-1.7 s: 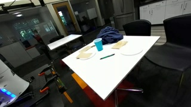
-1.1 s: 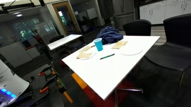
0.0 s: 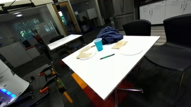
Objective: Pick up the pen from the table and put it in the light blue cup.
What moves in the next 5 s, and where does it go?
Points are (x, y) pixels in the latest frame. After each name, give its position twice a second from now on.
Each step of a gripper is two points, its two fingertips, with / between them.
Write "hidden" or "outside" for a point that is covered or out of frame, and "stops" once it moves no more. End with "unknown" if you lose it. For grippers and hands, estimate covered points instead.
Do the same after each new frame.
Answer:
green pen: (107, 56) (107, 56) (107, 56) (107, 56) (107, 56) (107, 56) (107, 56) (107, 56) (107, 56) (108, 55) (108, 52)
gripper: (60, 9)/(59, 9) (72, 18)/(71, 16) (83, 27)/(81, 25) (91, 35)/(90, 32) (96, 43)/(95, 39) (101, 50)/(100, 45) (106, 53)/(104, 49) (108, 56)/(105, 51) (109, 58)/(106, 54) (109, 56)/(108, 55) (111, 53)/(110, 52)

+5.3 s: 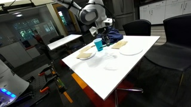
green pen: (107, 45) (102, 34) (97, 28) (96, 26) (95, 26) (94, 26) (95, 25) (95, 23) (94, 23) stops
gripper: (109, 46)/(109, 46) (104, 35)/(103, 34) (99, 28)/(98, 28) (95, 25)/(94, 25) (95, 26)/(94, 26) (96, 26)/(95, 26) (98, 25)/(96, 25) (97, 23)/(96, 23) (94, 22)/(93, 22) stops

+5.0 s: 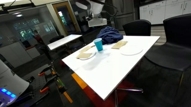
green pen: (93, 24) (93, 25) (93, 25) hidden hidden hidden (96, 39) (97, 40) (97, 42) (98, 43) (99, 43)
gripper: (93, 22)/(92, 22) (94, 24)/(92, 24) (94, 23)/(93, 23) (94, 24)/(92, 25) (93, 27)/(91, 28) (94, 31)/(93, 31) (95, 34)/(94, 35) (96, 37)/(95, 37) (97, 38)/(95, 39) (100, 37)/(94, 39) (100, 34)/(93, 37)

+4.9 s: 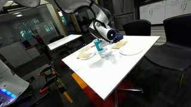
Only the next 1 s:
gripper: (100, 34)/(93, 38) (99, 28)/(92, 32) (97, 22)/(89, 26)

